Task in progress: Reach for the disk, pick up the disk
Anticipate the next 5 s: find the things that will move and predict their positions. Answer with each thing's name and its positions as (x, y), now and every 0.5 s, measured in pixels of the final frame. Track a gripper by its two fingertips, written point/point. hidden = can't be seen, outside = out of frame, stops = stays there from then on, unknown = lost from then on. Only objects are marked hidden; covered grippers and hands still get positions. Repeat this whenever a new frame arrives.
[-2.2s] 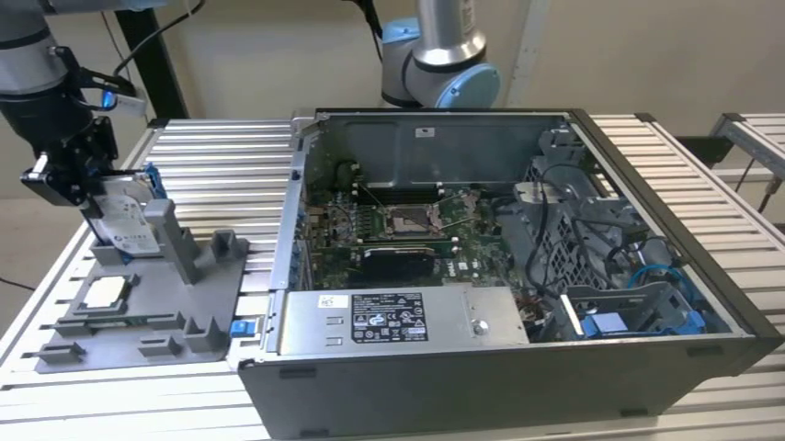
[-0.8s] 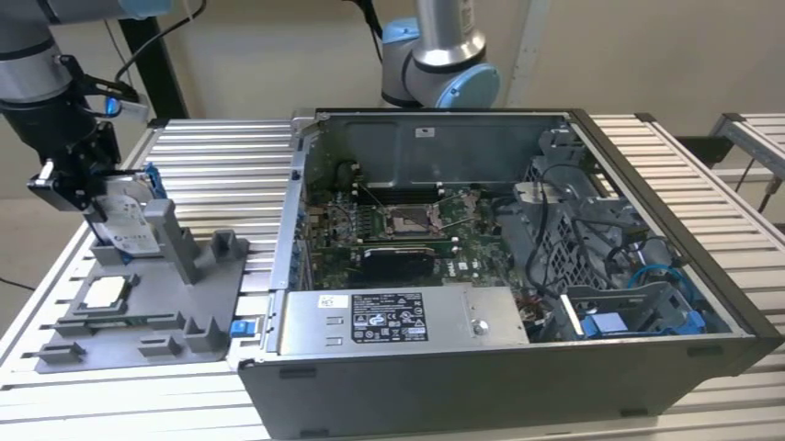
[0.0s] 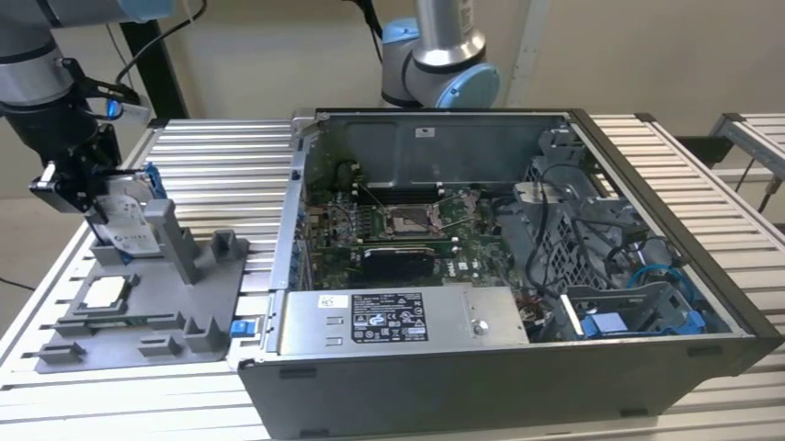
gripper: (119, 186)/(90, 228) (119, 186)/(90, 229) (110, 213)/(110, 213) stops

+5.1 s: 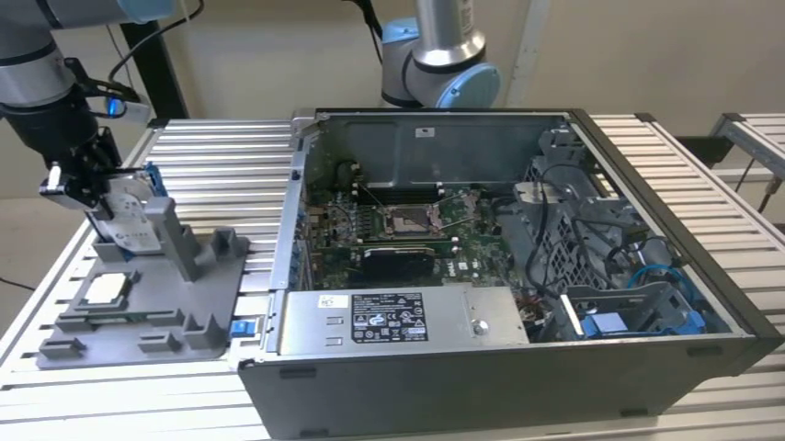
hard disk in blue caddy: (131, 212) (131, 211) (130, 210) (127, 206) (124, 202) (121, 198) (119, 193) (116, 188) (114, 182) (111, 177) (108, 172)
gripper: (110, 212)/(110, 212) (110, 212)/(110, 212) (109, 211)/(109, 211) (106, 207)/(106, 207) (104, 202)/(104, 202) (101, 198)/(101, 198) (97, 193)/(97, 193) (94, 187)/(94, 187) (91, 182)/(91, 182) (88, 177)/(88, 177) (85, 172)/(85, 172)

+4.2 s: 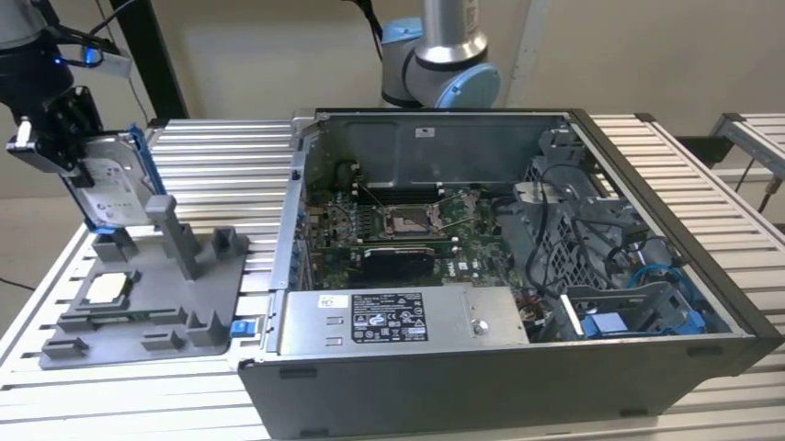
hard disk in blue caddy: (113, 180) (110, 175) (107, 170) (104, 166) (102, 161) (99, 156) (97, 151) (94, 146) (92, 141) (90, 136) (87, 131)
gripper: (90, 180)/(90, 180) (86, 175)/(86, 175) (84, 170)/(83, 170) (81, 166)/(81, 166) (78, 161)/(78, 161) (75, 156)/(75, 156) (72, 152)/(72, 152) (69, 147)/(69, 147) (66, 141)/(66, 141) (62, 136)/(62, 136) (59, 130)/(59, 130)

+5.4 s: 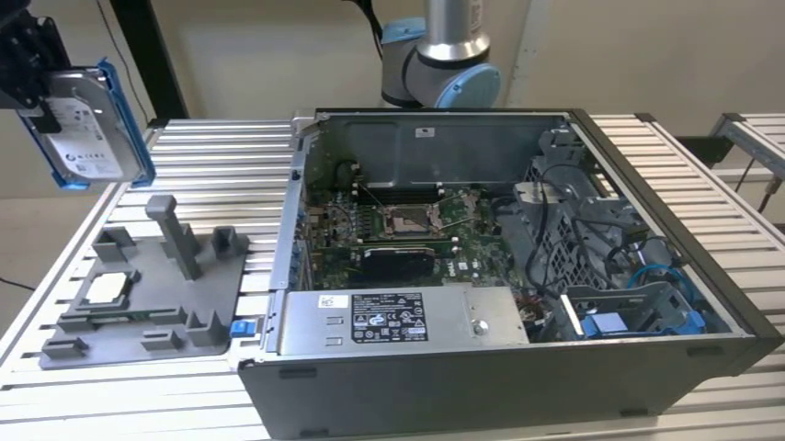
hard disk in blue caddy: (85, 126) (82, 122) (79, 116) (76, 110) (73, 105) (70, 99) (67, 94) (65, 88) (62, 82) stops
gripper: (56, 126)/(56, 126) (53, 121)/(53, 121) (50, 116)/(50, 116) (47, 110)/(47, 110) (43, 105)/(43, 105) (40, 99)/(40, 99) (36, 94)/(36, 94) (32, 87)/(32, 87) (28, 81)/(28, 81) stops

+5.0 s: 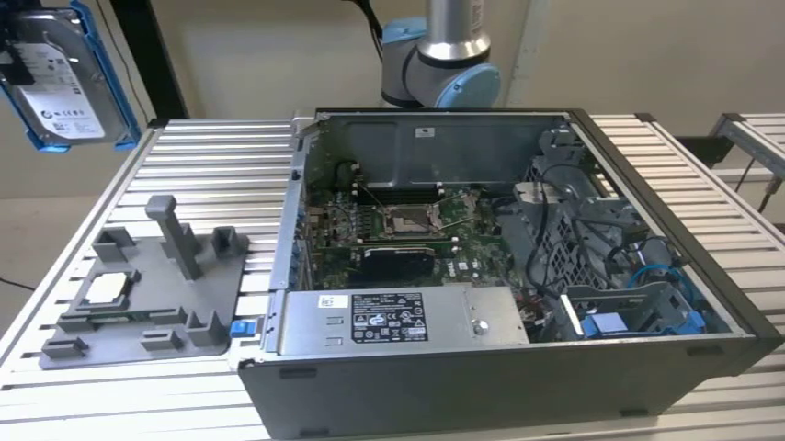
hard disk in blue caddy: (64, 78) (65, 76) (65, 72) (62, 66) (58, 60) (58, 56) (63, 56) (67, 56) (71, 56) (74, 56) (79, 56)
gripper: (30, 79)/(30, 79) (33, 78)/(33, 78) (29, 72)/(29, 72) (23, 62)/(23, 62) (19, 55)/(19, 55) (18, 54)/(18, 54) (20, 54)/(20, 54) (28, 54)/(28, 54) (34, 54)/(34, 54) (36, 54)/(36, 54) (44, 54)/(44, 54)

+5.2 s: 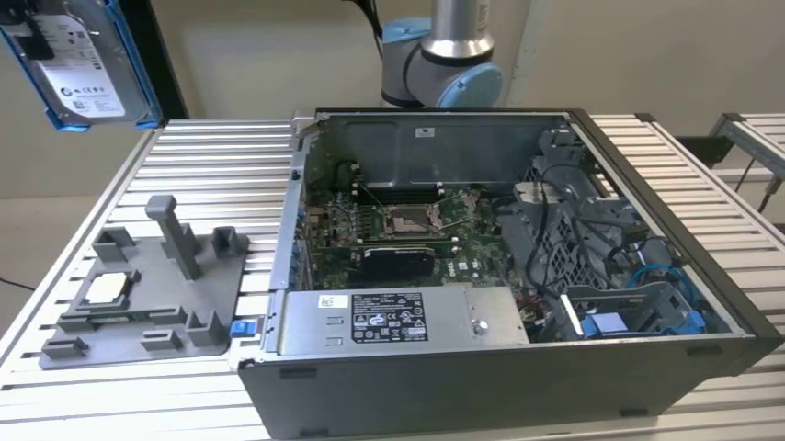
hard disk in blue caddy: (83, 56) (93, 56) (105, 56) (117, 56) (128, 56) (139, 56) (150, 56) (159, 56) (171, 56) (182, 56) (190, 56)
gripper: (48, 54)/(48, 54) (61, 54)/(61, 54) (73, 54)/(73, 54) (85, 53)/(85, 53) (97, 53)/(97, 53) (109, 53)/(109, 53) (121, 53)/(121, 53) (133, 53)/(133, 53) (144, 53)/(144, 53) (154, 53)/(154, 53) (169, 53)/(169, 53)

